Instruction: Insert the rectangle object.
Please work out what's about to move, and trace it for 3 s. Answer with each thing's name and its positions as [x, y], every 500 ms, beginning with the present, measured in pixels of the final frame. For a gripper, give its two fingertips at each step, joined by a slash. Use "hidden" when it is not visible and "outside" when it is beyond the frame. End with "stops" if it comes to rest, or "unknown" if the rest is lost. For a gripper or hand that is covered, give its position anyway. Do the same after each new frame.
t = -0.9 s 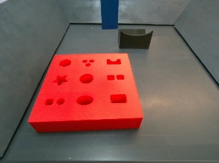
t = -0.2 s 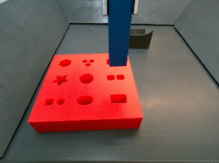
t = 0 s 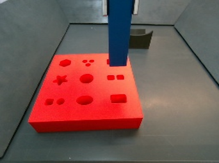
blue rectangular block: [119, 28] [126, 44] [129, 59] [125, 69] [115, 75] [113, 80] [111, 84]
red board with shaped holes: [88, 91] [88, 91] [88, 91] [88, 91] [83, 90] [82, 89] [81, 88]
gripper: [132, 12]/[106, 13] [146, 43]/[122, 45] [140, 59]/[118, 59] [134, 68]/[113, 69] [124, 74]/[105, 74] [119, 83]/[101, 83] [120, 84]/[102, 85]

